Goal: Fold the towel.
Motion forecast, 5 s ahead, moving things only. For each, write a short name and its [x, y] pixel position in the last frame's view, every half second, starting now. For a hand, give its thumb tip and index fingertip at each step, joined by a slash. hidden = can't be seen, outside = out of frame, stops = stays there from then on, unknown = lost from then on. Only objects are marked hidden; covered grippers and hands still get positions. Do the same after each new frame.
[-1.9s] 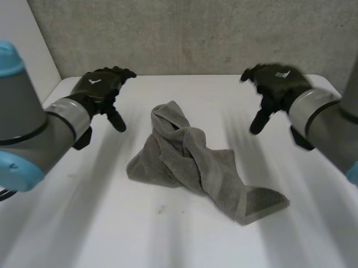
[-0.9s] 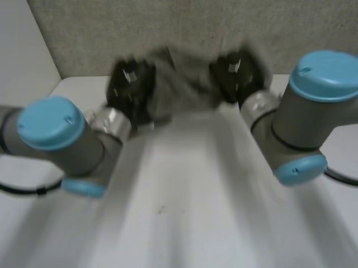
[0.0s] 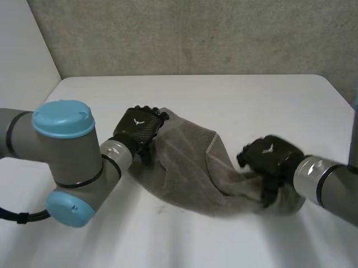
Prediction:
gray towel: [204, 170] [204, 166] [204, 169] [204, 169] [204, 169] [205, 164] [207, 157] [209, 150] [209, 148] [211, 148] [220, 142]
left hand: [148, 162]/[166, 117] [123, 173]/[139, 131] [116, 170]/[130, 140] [124, 166]/[136, 144] [126, 165]/[138, 145] [123, 161]/[135, 143] [120, 153]/[129, 139] [117, 145]/[124, 135] [114, 142]/[119, 134] [111, 142]/[116, 134] [106, 129]/[111, 120]
right hand: [266, 204]/[241, 164] [251, 163]/[238, 125] [251, 178]/[239, 141] [258, 182]/[247, 158] [261, 184]/[250, 164] [261, 171]/[250, 149] [260, 151]/[250, 124] [260, 130]/[250, 98] [262, 157]/[249, 123] [270, 181]/[256, 153] [282, 147]/[272, 129]

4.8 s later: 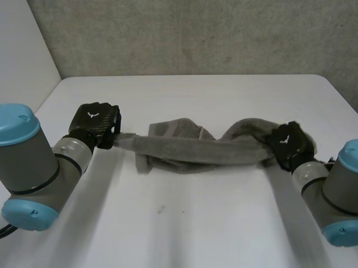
gray towel: [215, 147] [227, 134] [239, 122] [251, 114] [255, 120] [246, 111] [237, 102] [235, 103] [234, 106] [224, 106] [208, 129]
left hand: [111, 142]/[116, 134] [99, 109]/[104, 99] [87, 76]/[92, 63] [95, 72]/[99, 48] [170, 160]/[173, 106] [192, 170]/[187, 119] [214, 180]/[201, 133] [224, 213]/[204, 159] [229, 214]/[210, 159] [156, 150]/[154, 121] [132, 142]/[140, 110]
right hand: [280, 162]/[268, 145] [285, 124]/[276, 106] [291, 86]/[284, 66] [292, 59]/[285, 39] [274, 72]/[263, 55] [257, 53]/[248, 35] [241, 34]/[232, 15] [241, 27]/[232, 8] [240, 30]/[231, 9] [269, 38]/[261, 15] [272, 94]/[262, 61]

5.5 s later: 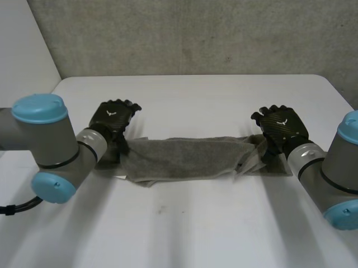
gray towel: [191, 158] [191, 158] [190, 158] [190, 157] [191, 136] [189, 112] [181, 126] [174, 138] [175, 132] [178, 102] [174, 61]
left hand: [125, 152]/[139, 108] [128, 180]/[142, 137] [131, 197]/[144, 161] [138, 176]/[145, 159] [131, 124]/[138, 112] [115, 76]/[123, 66] [117, 129]/[127, 116] [115, 170]/[125, 155] [91, 144]/[99, 131] [63, 73]/[74, 59] [63, 49]/[72, 36]
right hand: [266, 161]/[254, 117] [264, 178]/[251, 132] [261, 194]/[246, 147] [254, 197]/[239, 156] [256, 129]/[245, 102] [267, 65]/[260, 48] [269, 114]/[261, 100] [271, 154]/[263, 141] [280, 139]/[272, 127] [315, 75]/[306, 64] [306, 49]/[298, 36]

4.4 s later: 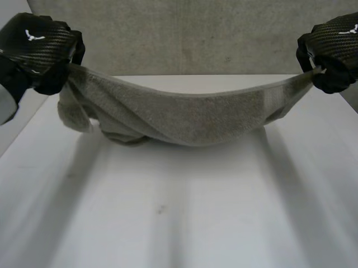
gray towel: [179, 111] [175, 69] [171, 28] [187, 136] [191, 141] stops
left hand: [63, 78]/[74, 64] [63, 54]/[73, 40] [63, 29]/[71, 17] [105, 171]/[117, 153] [99, 176]/[112, 159] [93, 168]/[102, 152] [97, 168]/[107, 147] [83, 164]/[88, 146] [85, 169]/[89, 150] [87, 175]/[89, 155] [101, 160]/[104, 140]
right hand: [317, 80]/[307, 70] [308, 54]/[300, 42] [299, 28]/[293, 14] [287, 162]/[275, 147] [305, 165]/[295, 152] [305, 167]/[296, 154] [305, 167]/[296, 155] [304, 168]/[295, 156] [302, 173]/[292, 159] [299, 178]/[289, 163] [296, 183]/[286, 169]

